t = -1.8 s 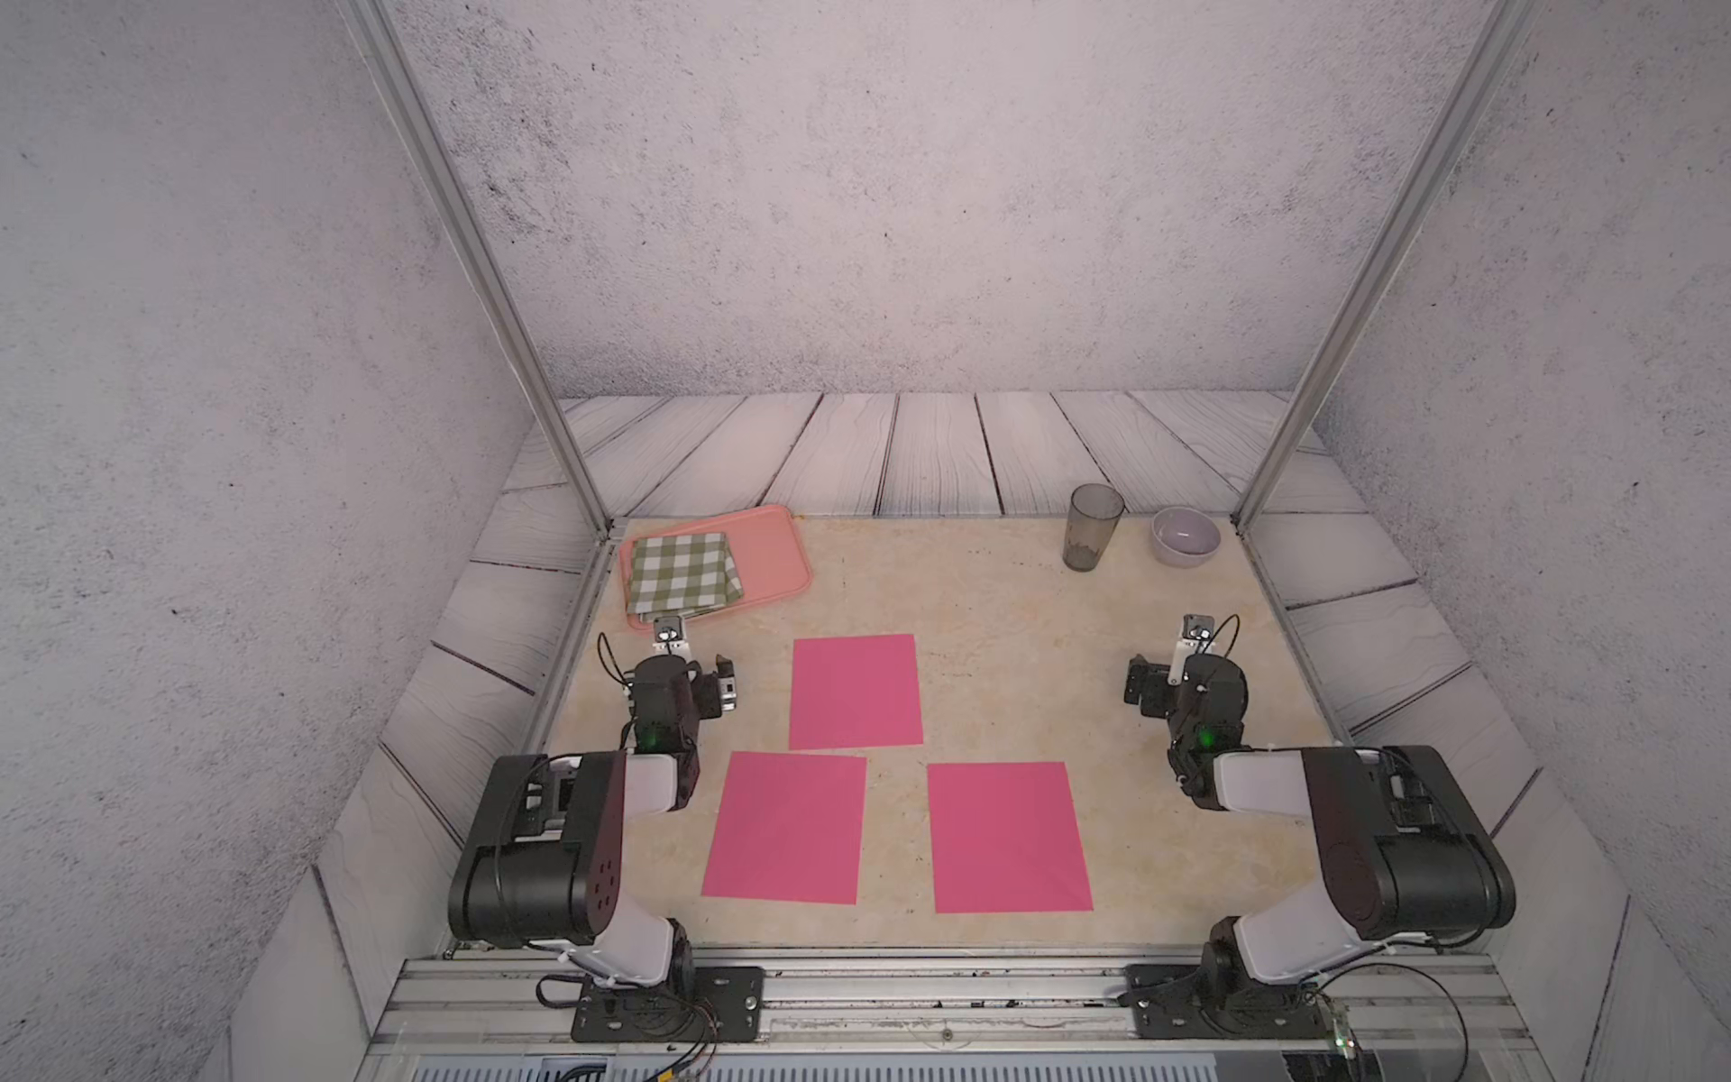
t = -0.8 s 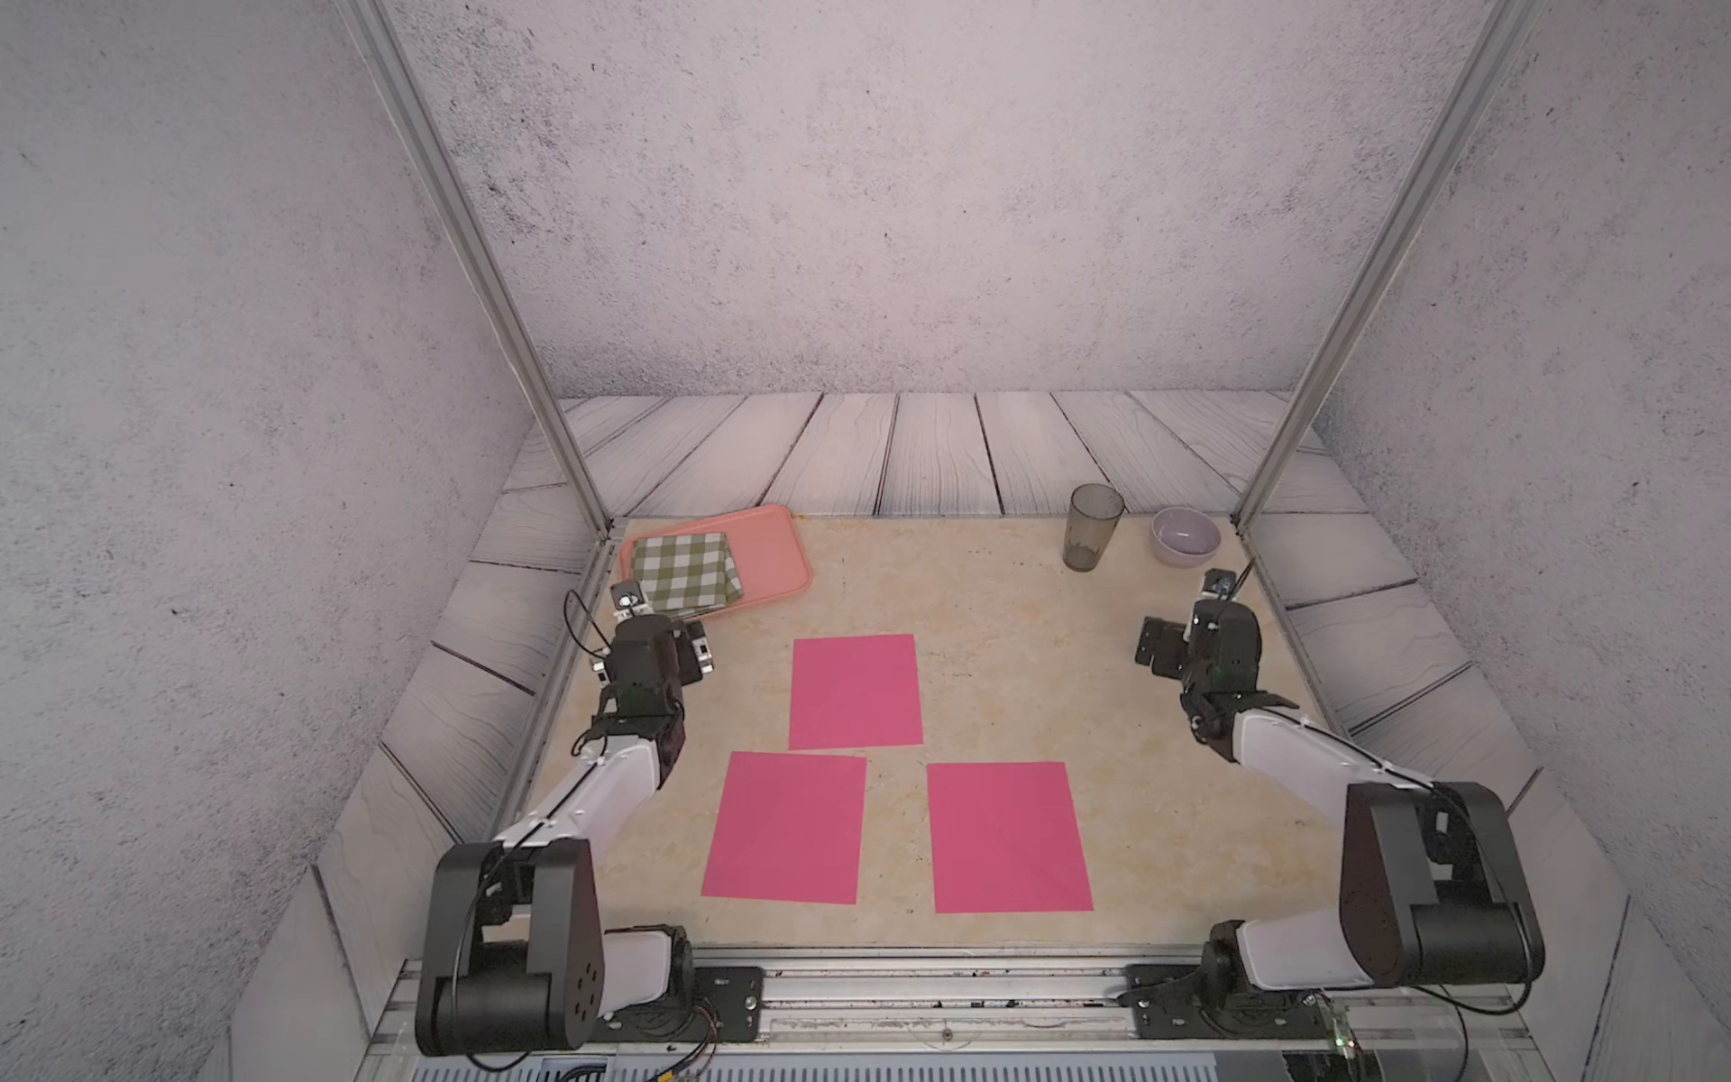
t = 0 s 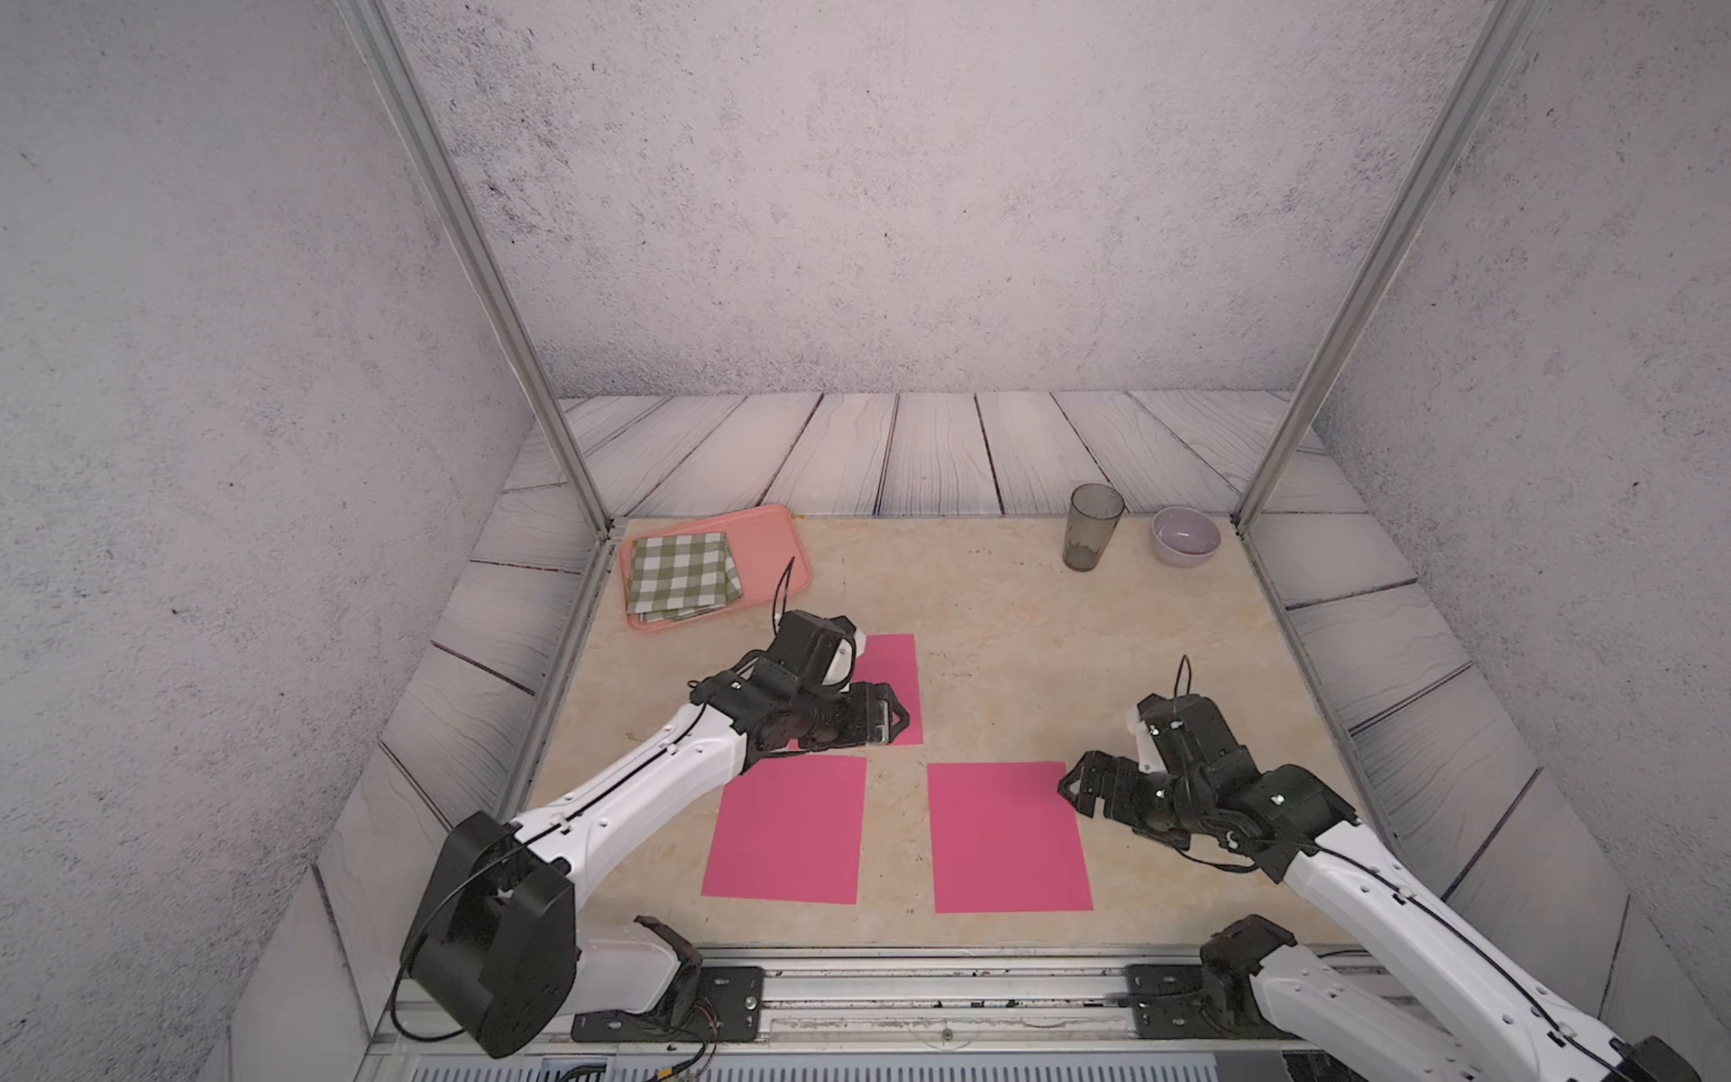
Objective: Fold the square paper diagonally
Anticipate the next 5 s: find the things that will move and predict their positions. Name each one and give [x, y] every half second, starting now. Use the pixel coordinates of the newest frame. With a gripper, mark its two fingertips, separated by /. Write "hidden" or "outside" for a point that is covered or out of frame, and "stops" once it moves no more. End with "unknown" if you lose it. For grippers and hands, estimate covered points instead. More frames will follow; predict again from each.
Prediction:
robot's left gripper: [864, 724]/[907, 719] [919, 765]/[954, 765] [932, 786]/[963, 788] [935, 788]/[964, 790] [943, 784]/[970, 786] [943, 782]/[970, 784] [933, 757]/[965, 761] [897, 870]/[934, 875] [932, 864]/[966, 869] [957, 831]/[988, 838] [969, 786]/[998, 795]
robot's right gripper: [1063, 785]/[1125, 810] [1053, 868]/[1111, 897] [1043, 891]/[1100, 922] [1042, 882]/[1091, 916] [1038, 868]/[1083, 904] [1091, 875]/[1149, 907] [1098, 810]/[1143, 829] [1059, 757]/[1105, 765] [1052, 758]/[1087, 761] [1060, 767]/[1089, 770] [1083, 782]/[1110, 786]

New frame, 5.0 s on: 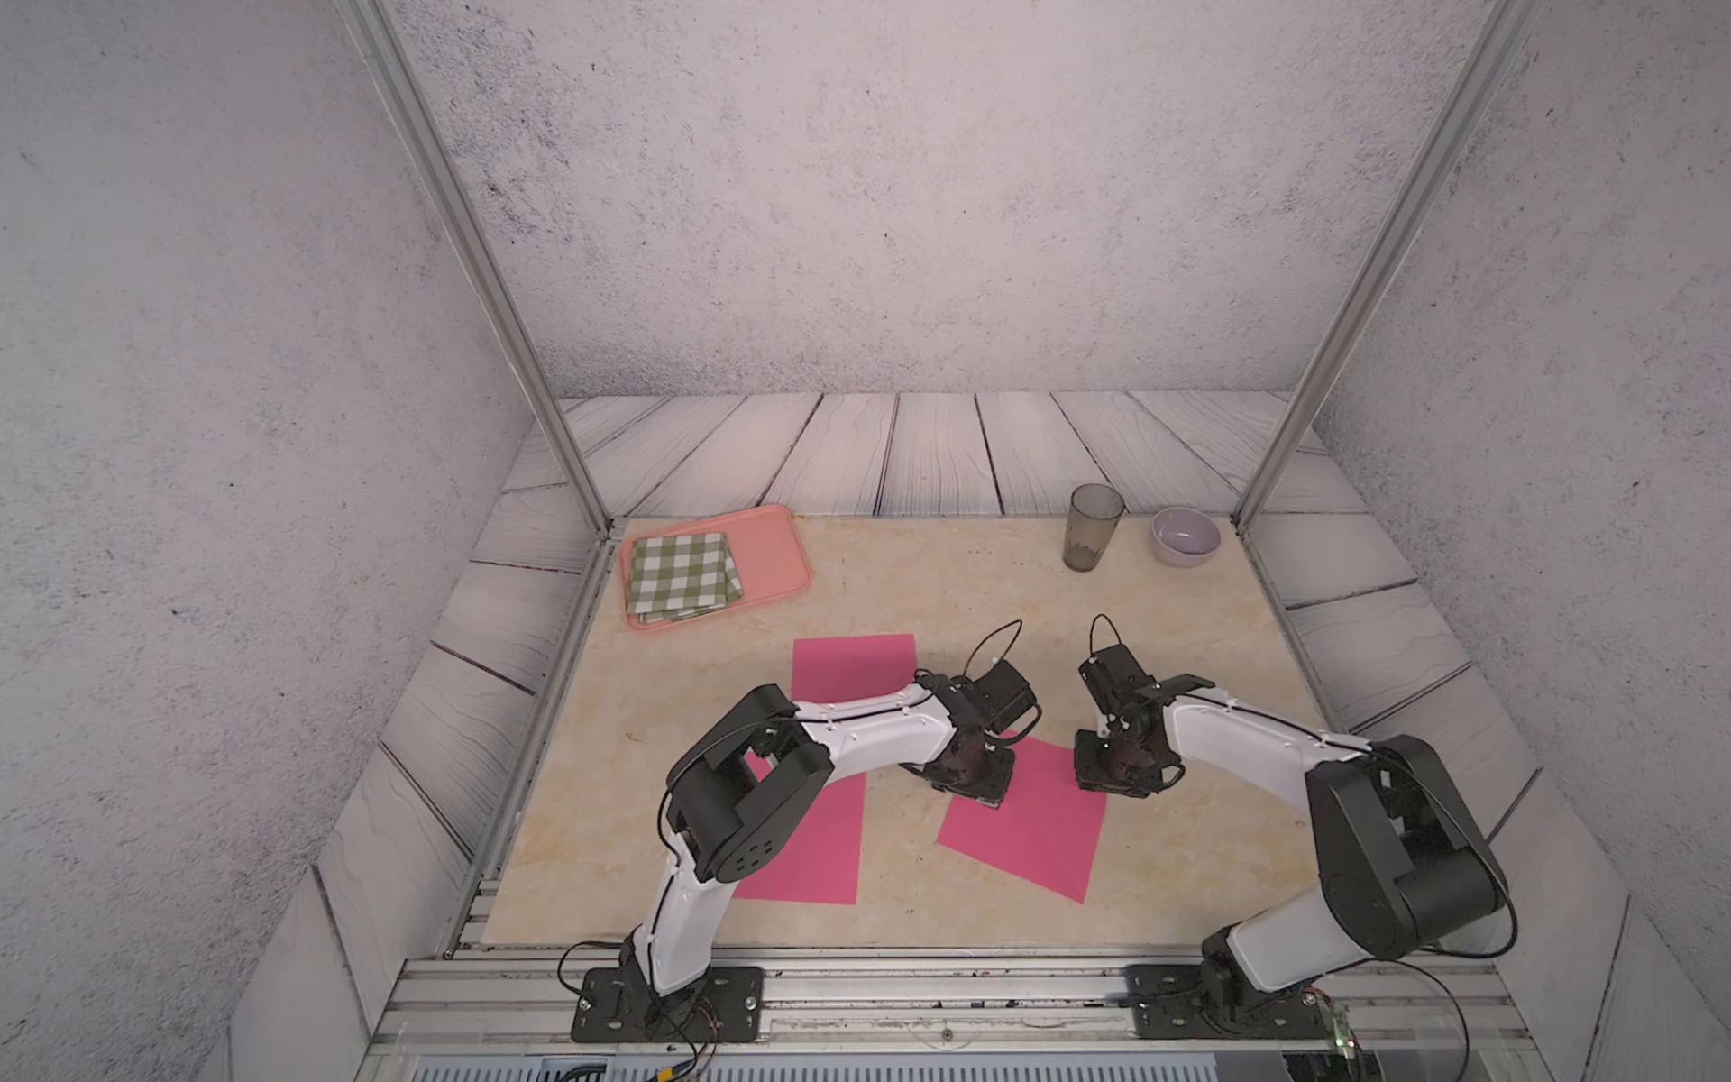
robot's left gripper: [969, 786]/[998, 795] [958, 760]/[993, 777] [904, 829]/[941, 835] [939, 808]/[975, 813] [948, 784]/[981, 790] [930, 815]/[963, 821] [947, 830]/[978, 835] [962, 809]/[991, 814] [941, 796]/[972, 805] [907, 769]/[942, 779] [905, 786]/[937, 794]
robot's right gripper: [1083, 782]/[1110, 786] [1097, 742]/[1134, 752] [1078, 747]/[1121, 758] [1080, 761]/[1118, 773] [1092, 794]/[1120, 805] [1094, 739]/[1100, 741] [1098, 759]/[1101, 759] [1103, 769]/[1106, 770] [1112, 809]/[1124, 812] [1107, 808]/[1144, 824] [1093, 810]/[1129, 827]

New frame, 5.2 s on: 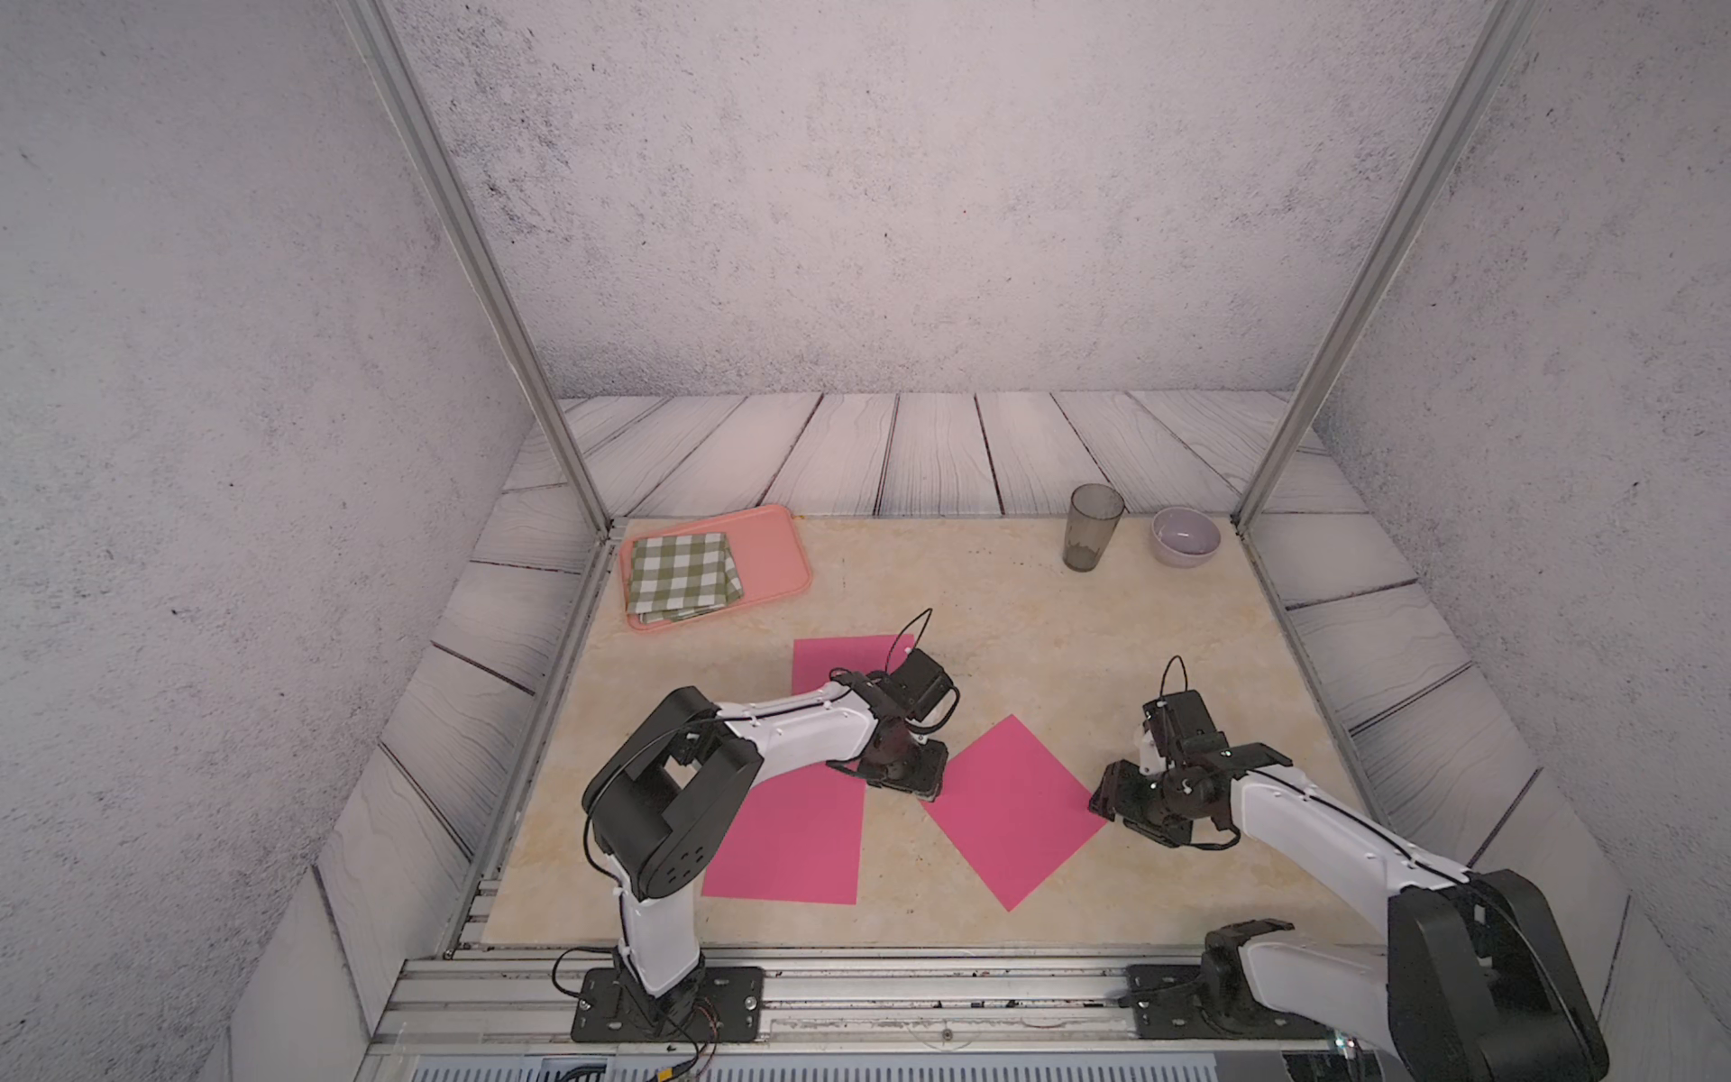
robot's left gripper: [909, 782]/[940, 790] [917, 775]/[947, 783] [919, 777]/[949, 784] [929, 770]/[959, 778] [932, 769]/[961, 777] [938, 766]/[967, 773] stops
robot's right gripper: [1091, 806]/[1127, 823] [1083, 801]/[1117, 818] [1065, 791]/[1095, 808] [1052, 786]/[1079, 804] [1041, 770]/[1067, 795] [1043, 761]/[1071, 789] [1056, 757]/[1090, 790] [1047, 757]/[1076, 791] [1050, 757]/[1063, 780] [1049, 738]/[1067, 762] [1050, 777]/[1069, 797]

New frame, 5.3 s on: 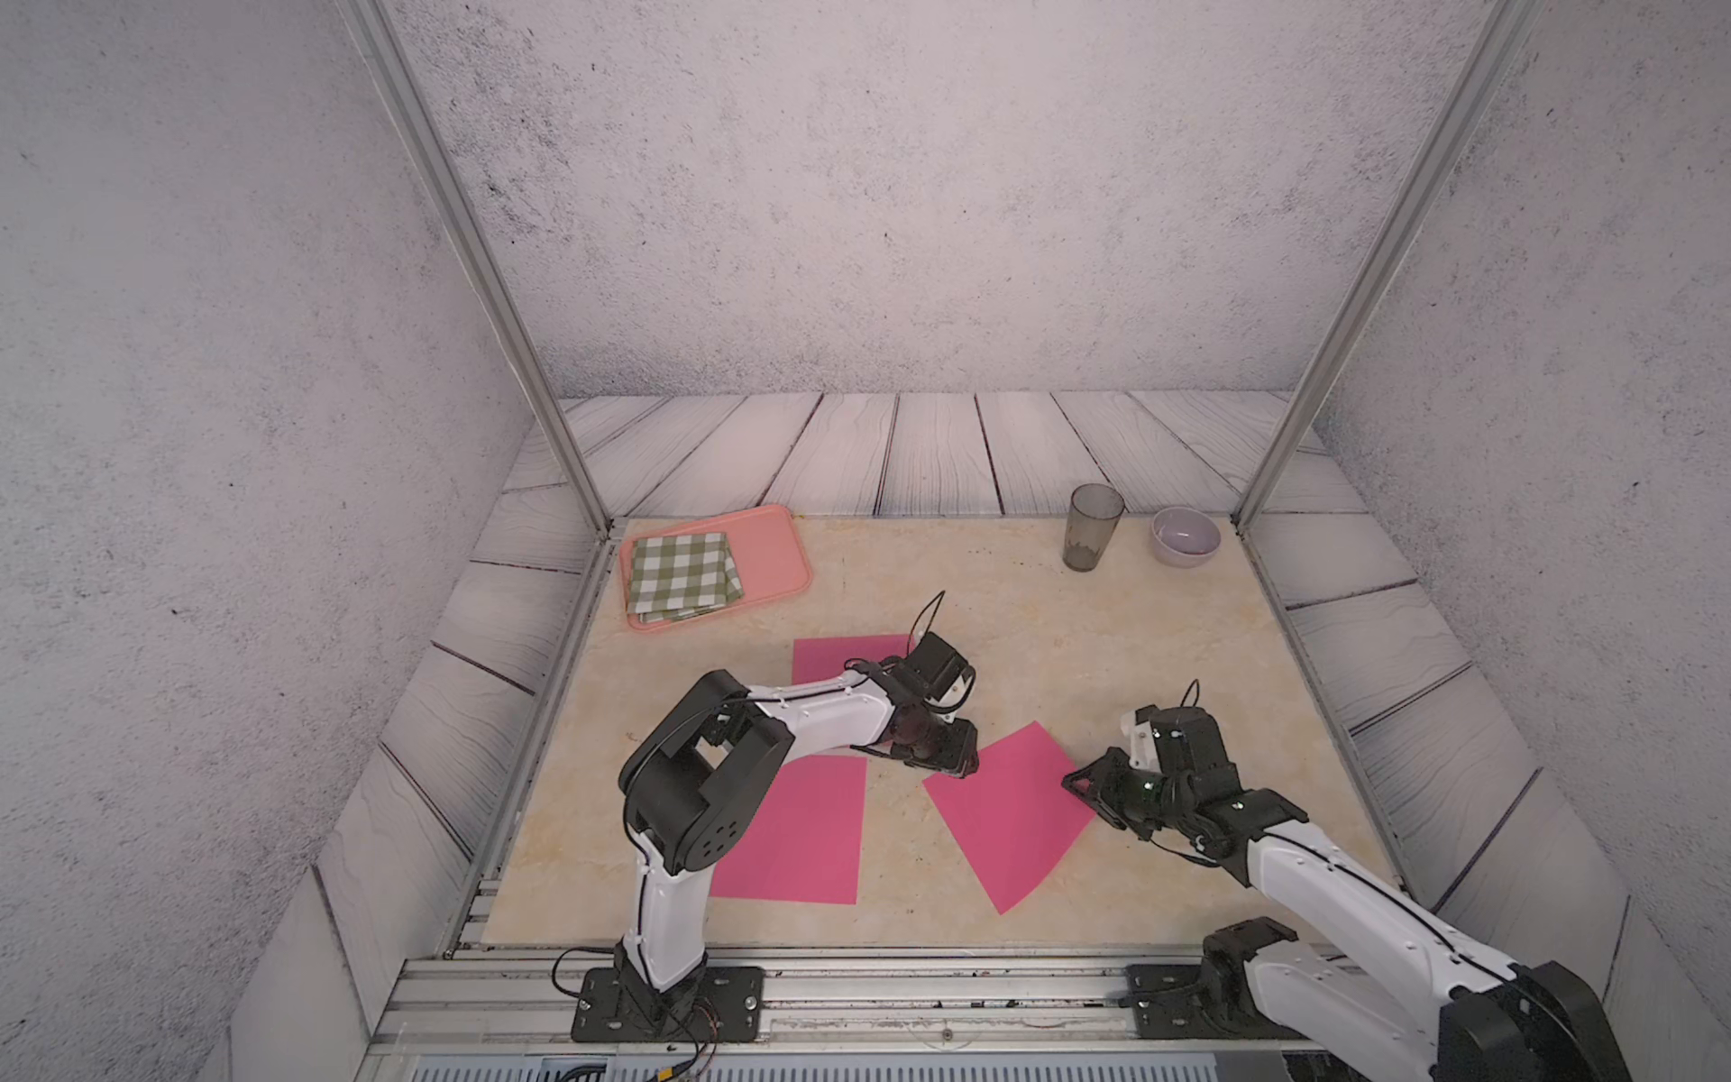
pink square paper: [1017, 811] [1035, 814] [1052, 820] [1062, 827] stops
robot's left gripper: [950, 764]/[977, 771] [937, 771]/[966, 777] [970, 802]/[998, 808] [992, 813]/[1019, 819] [1010, 807]/[1037, 812] [1002, 808]/[1035, 818] [1040, 831]/[1071, 851] [1037, 828]/[1071, 846] [1055, 824]/[1088, 841] stops
robot's right gripper: [1065, 781]/[1071, 787] [1090, 791]/[1090, 791] [1106, 788]/[1107, 789] [1115, 793]/[1115, 793] [1092, 786]/[1093, 786] [1081, 787]/[1082, 788] stops

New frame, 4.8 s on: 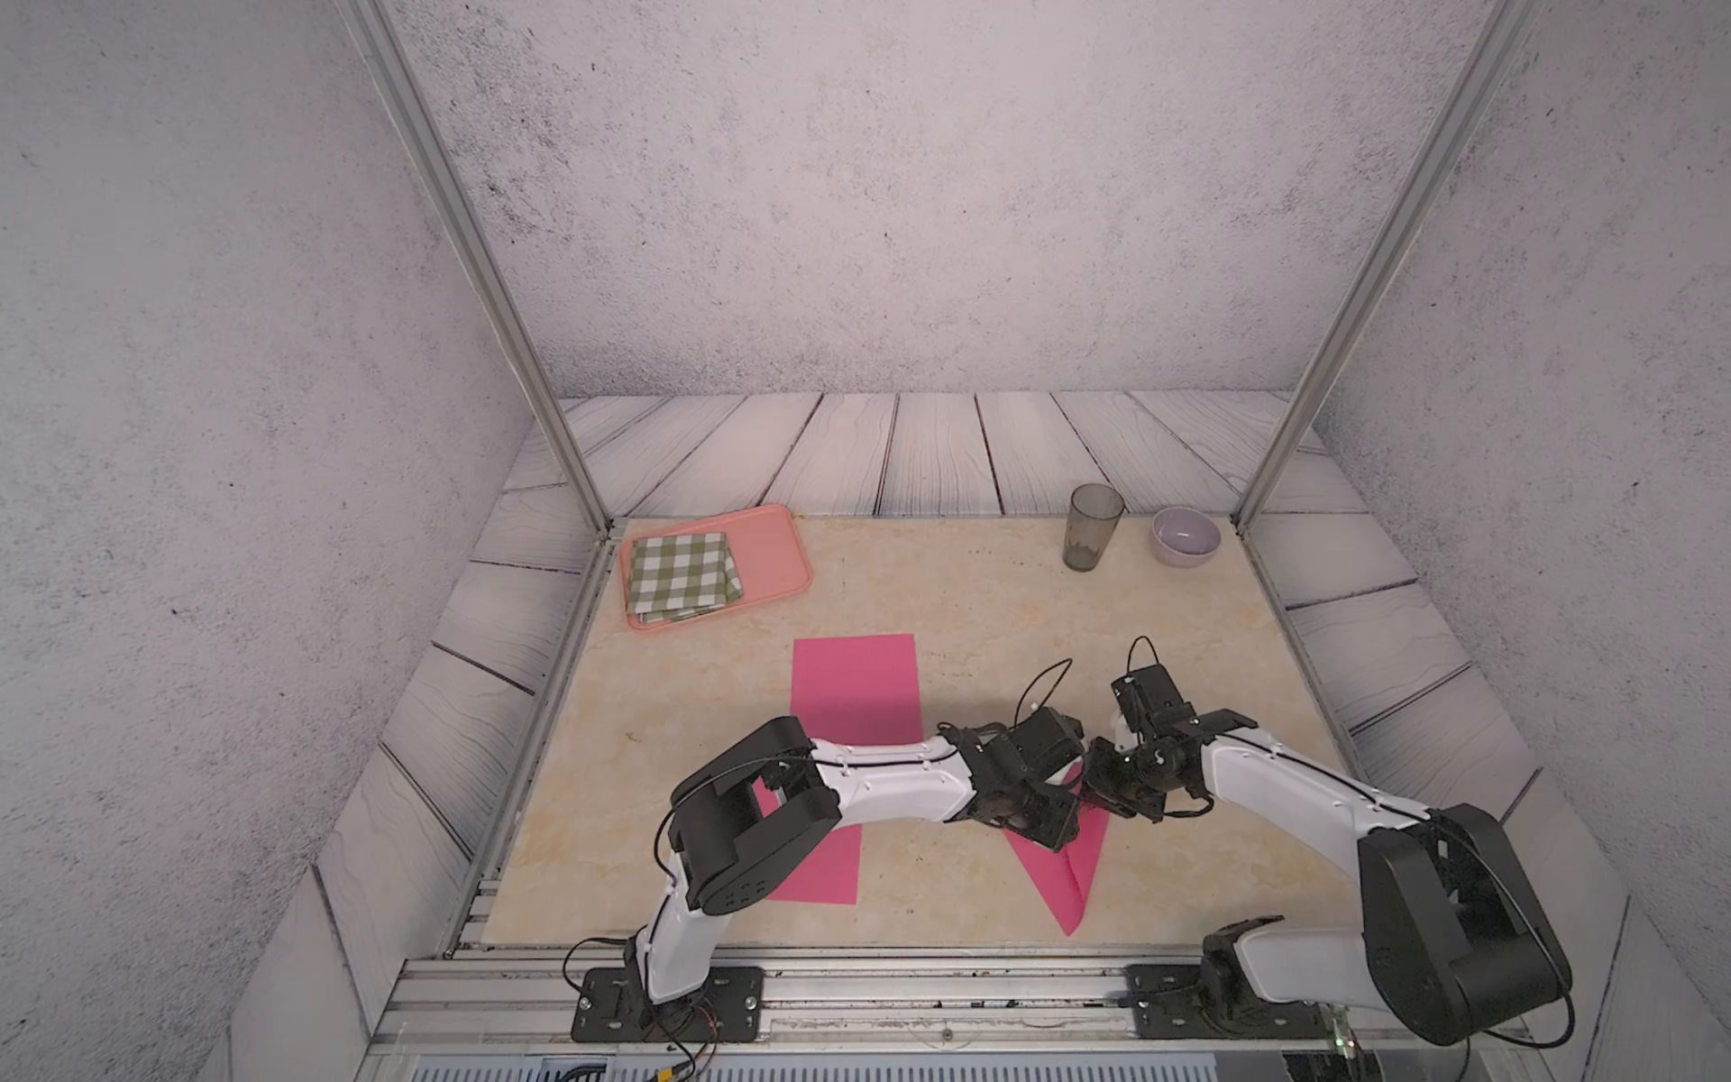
robot's left gripper: [1057, 824]/[1078, 834] [1059, 825]/[1085, 838] [1061, 829]/[1087, 842] [1060, 826]/[1088, 841] [1059, 829]/[1086, 845] [1058, 832]/[1088, 848] [1060, 832]/[1091, 849] [1095, 822]/[1126, 846] [1053, 819]/[1082, 838] [1048, 800]/[1078, 817] [1046, 808]/[1073, 823]

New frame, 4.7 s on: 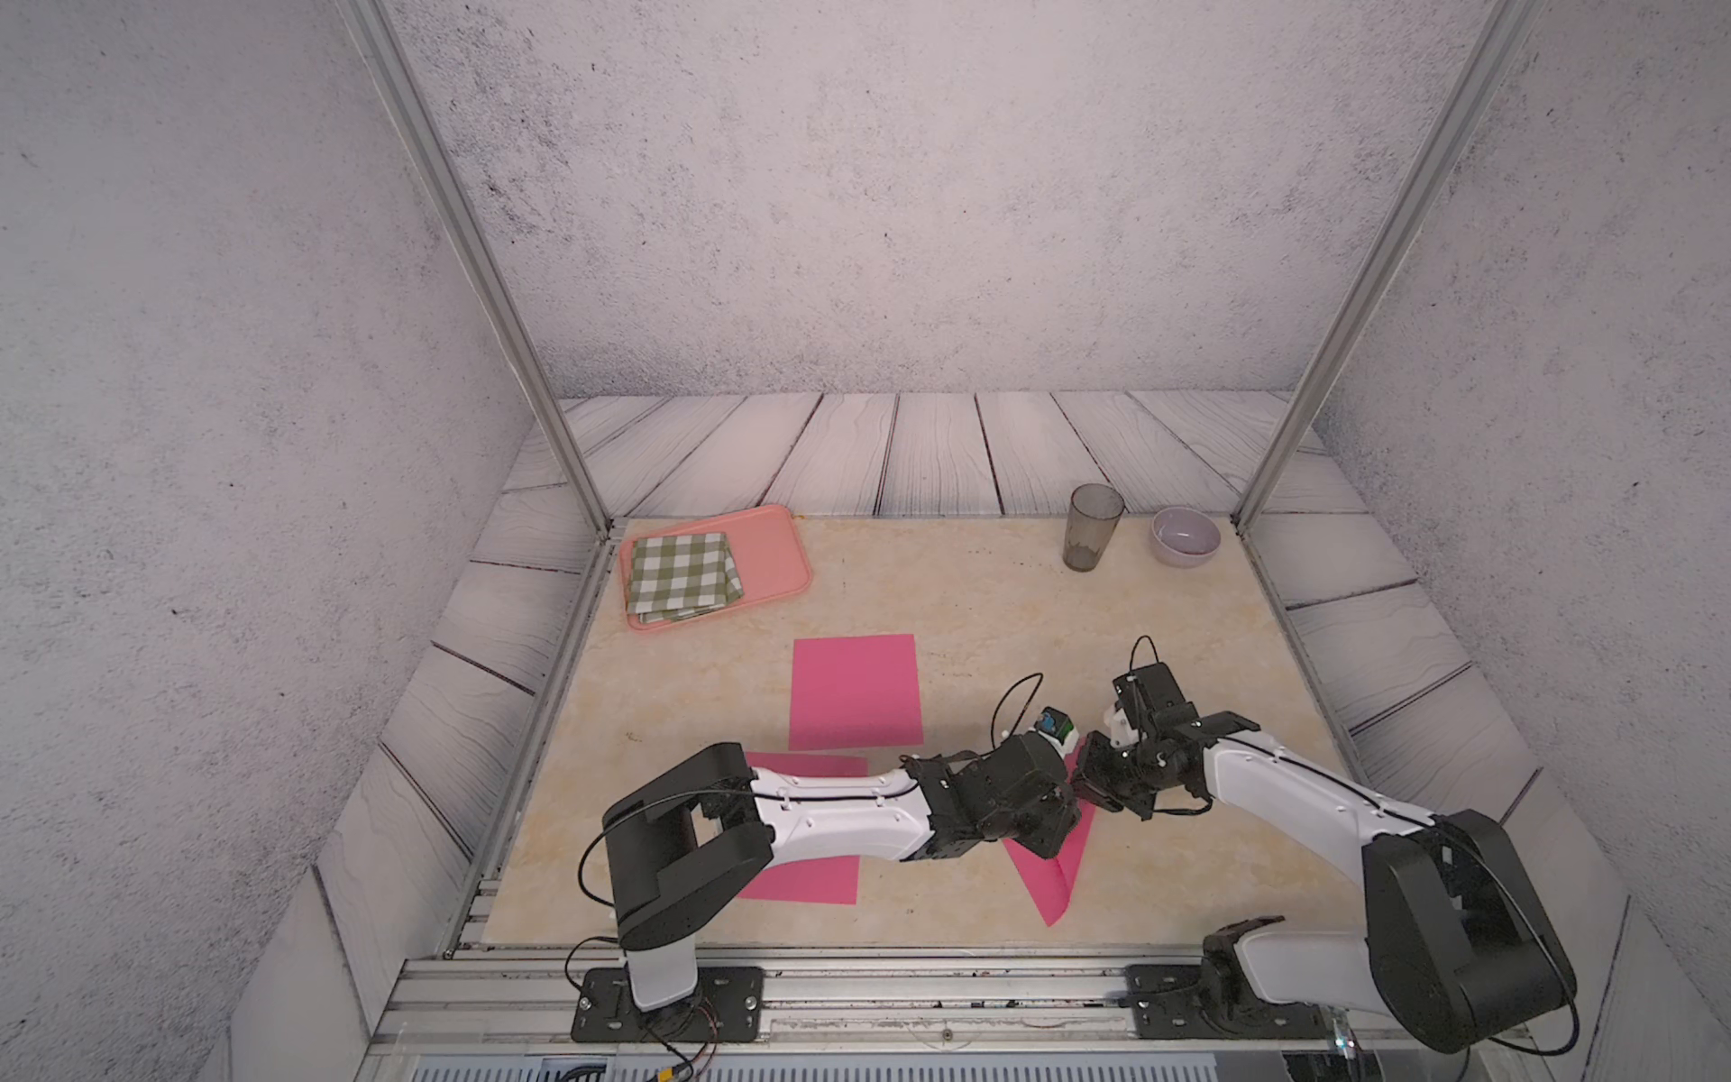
pink square paper: [1049, 825] [1047, 825] [1045, 826] [1042, 827] [1035, 836] [1026, 841] [1014, 836] [1003, 839] [1001, 857] stops
robot's left gripper: [1051, 799]/[1079, 815] [1044, 813]/[1071, 827] [1052, 816]/[1064, 823] [1057, 824]/[1058, 824] [1034, 849]/[1035, 850] [1032, 846]/[1033, 847] [1016, 838]/[1017, 838] [1021, 851]/[1022, 852] [1024, 880]/[1024, 880] stops
robot's right gripper: [1070, 790]/[1071, 790] [1068, 788]/[1068, 789] [1068, 793]/[1068, 793] [1063, 790]/[1080, 802] [1067, 742]/[1082, 750] [1054, 791]/[1063, 795] [1058, 808]/[1064, 811] [1051, 753]/[1055, 754] [995, 760]/[997, 760] [975, 804]/[976, 803] [978, 796]/[978, 796]

